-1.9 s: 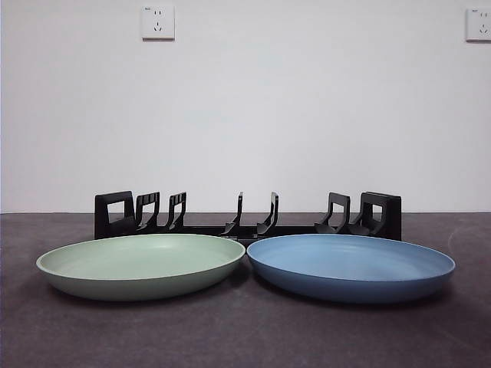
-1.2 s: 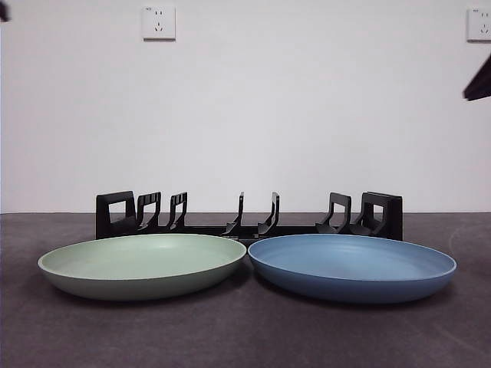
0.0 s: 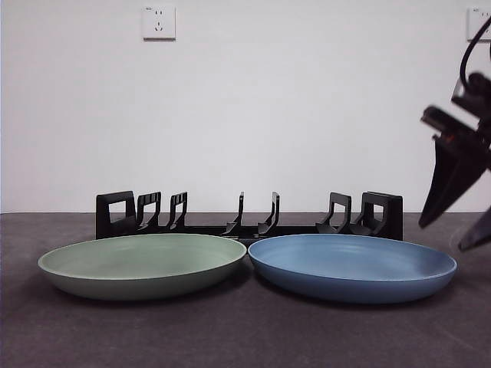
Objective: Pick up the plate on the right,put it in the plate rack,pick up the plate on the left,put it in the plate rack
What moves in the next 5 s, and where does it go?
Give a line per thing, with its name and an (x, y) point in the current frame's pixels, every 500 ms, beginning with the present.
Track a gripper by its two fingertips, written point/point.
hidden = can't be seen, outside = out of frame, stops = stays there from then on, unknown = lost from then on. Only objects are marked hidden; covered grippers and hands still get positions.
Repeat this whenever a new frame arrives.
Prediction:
blue plate: (351, 268) (358, 269) (345, 186) (313, 138) (296, 120) (285, 93) (266, 95) (215, 47) (185, 87) (175, 116) (163, 137)
left gripper: outside (233, 32)/(222, 45) (261, 63)/(249, 76) (279, 90)/(271, 107) (287, 90)/(278, 115) (287, 76)/(280, 109) (284, 72)/(280, 97) outside (193, 29)/(184, 31) (185, 60)/(176, 62) (178, 83)/(168, 84)
right gripper: (420, 226)/(460, 248) (435, 257)/(456, 264) (432, 184)/(445, 193) (405, 130)/(423, 142) (390, 113)/(408, 130) (383, 93)/(382, 123) (377, 18)/(384, 57) outside outside outside outside

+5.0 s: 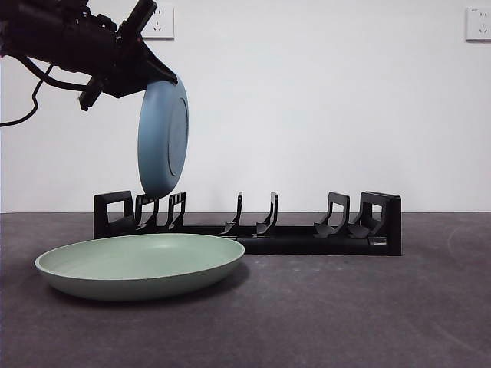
blue plate: (163, 136) (165, 170) stops
green plate: (142, 266) (142, 266) (142, 266) (142, 266) (142, 266) (142, 266) (142, 266) (151, 233) (215, 148) (264, 67) (276, 56)
left gripper: (177, 81)/(168, 82) (184, 113)/(173, 115) (190, 91)/(169, 105) (194, 77)/(167, 100) outside outside outside outside (213, 4)/(204, 8) (259, 49)/(237, 76) (268, 38)/(252, 64)
right gripper: outside outside outside outside (287, 62)/(336, 116) (232, 185)/(273, 221) (229, 243)/(253, 261) (243, 232)/(256, 241) (307, 153)/(316, 160) (363, 69)/(374, 84) (377, 45)/(389, 63)

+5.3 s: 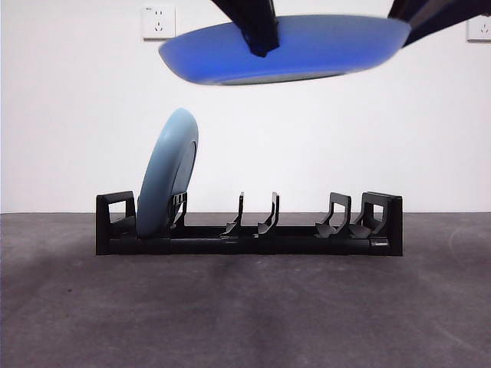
green plate: (285, 49) (325, 35) (279, 8) (282, 82) (271, 114) (267, 145) (261, 165) (262, 174) (269, 177) stops
left gripper: (275, 31)/(262, 55) (338, 3)/(327, 18) outside (295, 25)/(285, 27) (284, 58)/(275, 60) (282, 88)/(273, 89) (279, 107)/(269, 107) (283, 108)/(266, 117) (305, 71)/(277, 92) (330, 0)/(307, 7) outside

